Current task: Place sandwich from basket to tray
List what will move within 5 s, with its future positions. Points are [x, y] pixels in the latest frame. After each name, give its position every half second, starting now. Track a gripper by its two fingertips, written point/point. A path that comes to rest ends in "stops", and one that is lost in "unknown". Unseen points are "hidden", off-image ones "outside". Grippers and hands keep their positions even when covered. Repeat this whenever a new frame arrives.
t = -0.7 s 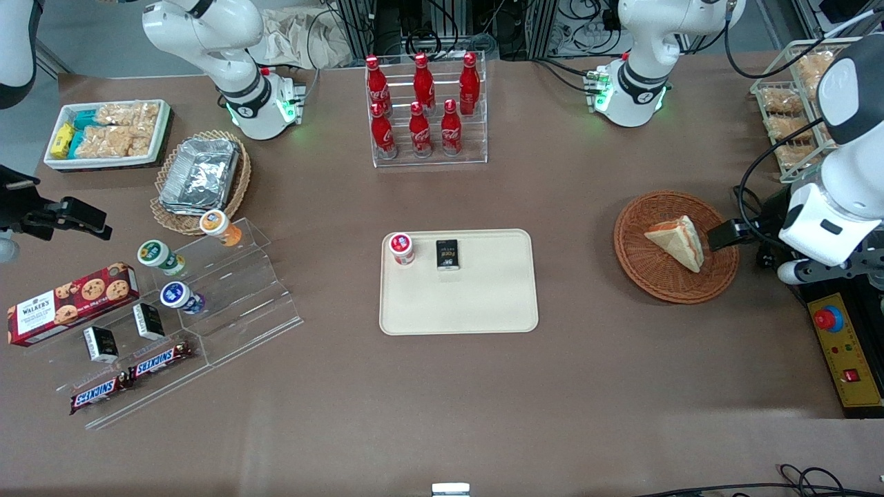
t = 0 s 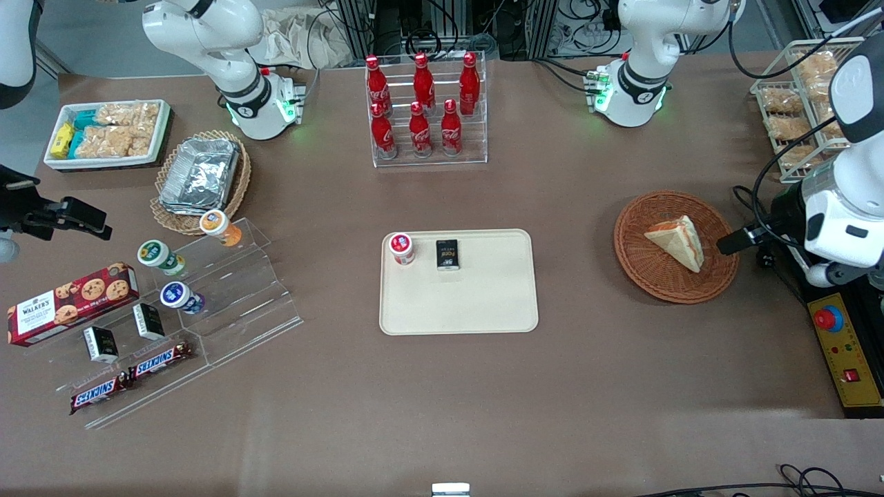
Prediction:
triangular sandwich: [678, 242] [678, 242] [678, 242] [678, 242] [678, 242] [678, 242] [678, 242] [678, 242] [678, 243] [677, 249] [694, 254]
gripper: [722, 250]/[766, 228] [706, 253]/[734, 219] [700, 243]/[717, 208] [697, 240]/[711, 206] [684, 237]/[698, 205] [678, 234]/[691, 203] [679, 234]/[690, 204] [673, 238]/[685, 208] [668, 237]/[678, 216] [663, 242]/[669, 230] [685, 239]/[690, 232]

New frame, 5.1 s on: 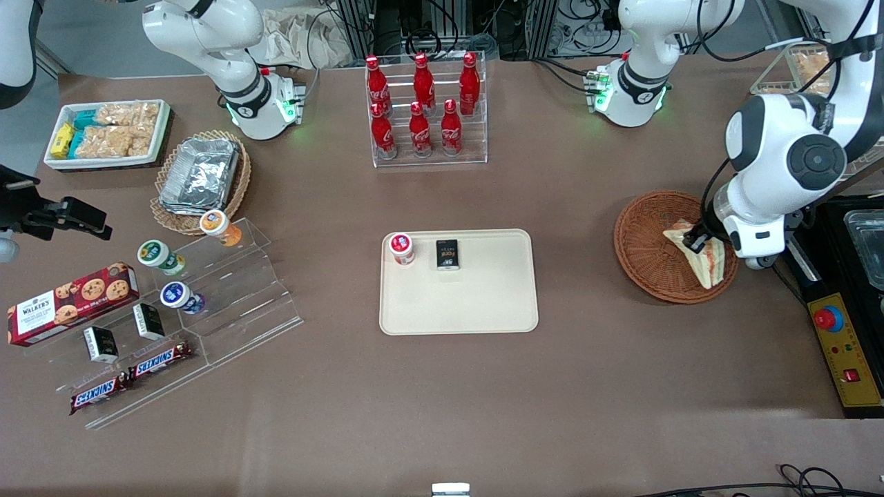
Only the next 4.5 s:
triangular sandwich: [699, 255] [651, 259] [574, 264] [531, 286] [516, 294] stops
gripper: [688, 240]/[693, 233] [644, 239]/[651, 232] [563, 237]/[572, 233] [521, 263]/[529, 260] [513, 275]/[521, 272] [502, 279]/[521, 272] [495, 287]/[530, 273] [533, 293]/[568, 268] [610, 248]/[649, 221] [725, 196]/[773, 185]

